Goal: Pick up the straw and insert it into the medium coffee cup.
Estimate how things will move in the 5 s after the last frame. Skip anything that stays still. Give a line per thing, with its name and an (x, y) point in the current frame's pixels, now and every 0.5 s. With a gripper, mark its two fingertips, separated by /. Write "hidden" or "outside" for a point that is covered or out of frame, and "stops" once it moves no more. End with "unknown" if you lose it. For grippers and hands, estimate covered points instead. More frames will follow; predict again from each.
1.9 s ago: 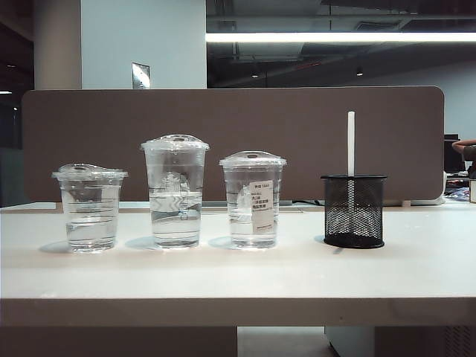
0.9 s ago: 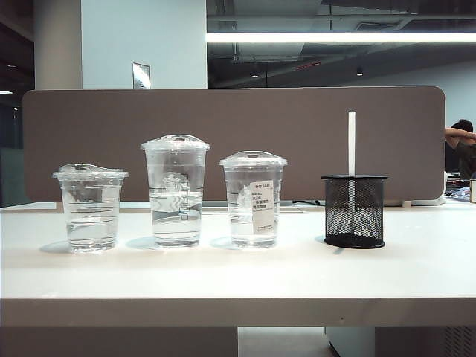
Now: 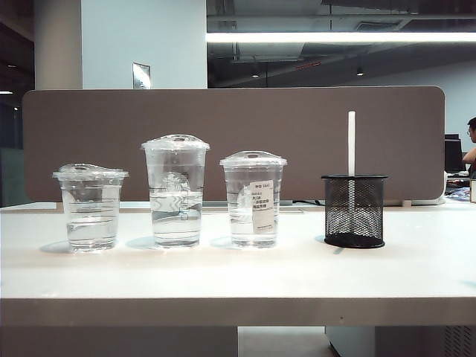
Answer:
white straw: (351, 176) (351, 176) (351, 176) (351, 176) (350, 175) (341, 154) (325, 93) (288, 73) (271, 77) (275, 83) (265, 137)
black mesh holder: (354, 211) (354, 211) (354, 211) (354, 211) (352, 211) (337, 211) (324, 210) stops
right gripper: outside (394, 56)/(411, 63) (366, 105)/(391, 112) (346, 145)/(368, 147) (342, 156)/(354, 156) (340, 128)/(349, 128) (333, 61)/(341, 61) (294, 40)/(301, 41) (273, 46)/(281, 46) (276, 53)/(283, 54) (264, 94)/(279, 97)

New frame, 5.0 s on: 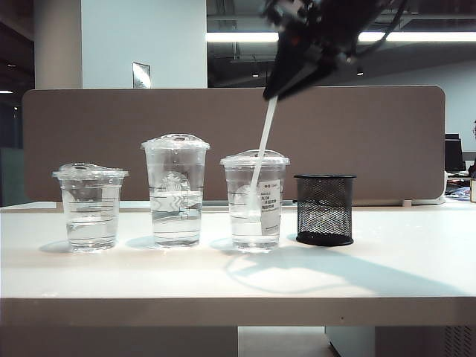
white straw: (266, 134) (259, 164) stops
right gripper: (266, 96)/(277, 98) (250, 77)/(290, 84) outside outside (452, 91)/(461, 96) (452, 138)/(461, 143) (452, 162)/(461, 167) (452, 162)/(461, 167) (451, 162)/(461, 167) (451, 162)/(461, 167) outside
left gripper: outside outside outside outside (79, 149)/(71, 155) (53, 187)/(47, 194) outside outside outside outside outside

